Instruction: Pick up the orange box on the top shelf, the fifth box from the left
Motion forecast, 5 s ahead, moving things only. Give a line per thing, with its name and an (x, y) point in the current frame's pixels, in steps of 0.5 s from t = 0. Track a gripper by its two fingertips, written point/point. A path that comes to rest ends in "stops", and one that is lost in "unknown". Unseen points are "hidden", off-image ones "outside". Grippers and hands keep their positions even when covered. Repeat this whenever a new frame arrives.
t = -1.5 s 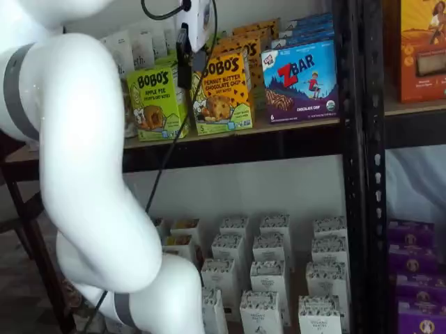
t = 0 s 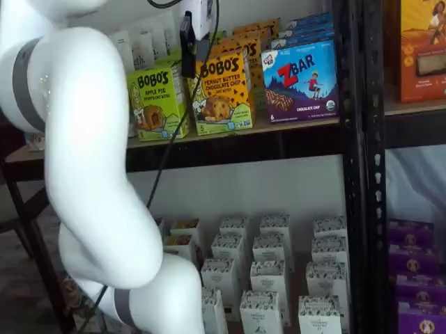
gripper: (190, 74)/(203, 59) (198, 73)/(210, 56) (204, 73)/(215, 53) (211, 67)/(221, 44) (215, 63)/(224, 42) (219, 64)/(228, 48) (225, 67)/(234, 52) (226, 71)/(235, 57) (227, 73)/(233, 63) stops

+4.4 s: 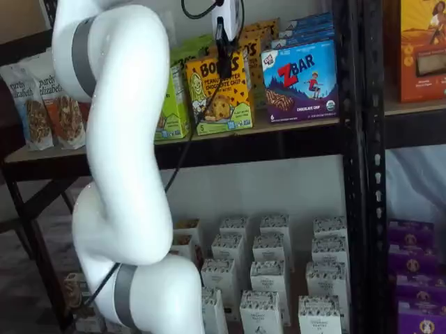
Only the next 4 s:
orange Bobo's peanut butter chocolate chip box: (220, 92) (220, 92) (220, 92) (220, 92) (218, 90) (214, 90) (209, 98) (203, 108) (200, 114)
gripper: (227, 73)/(233, 63) (227, 73)/(233, 63) (228, 74)/(232, 67) (229, 75)/(232, 69) (226, 73)/(230, 66) (222, 70)/(226, 63) (216, 78)/(220, 70) (210, 91)/(215, 83) (205, 101)/(210, 92)

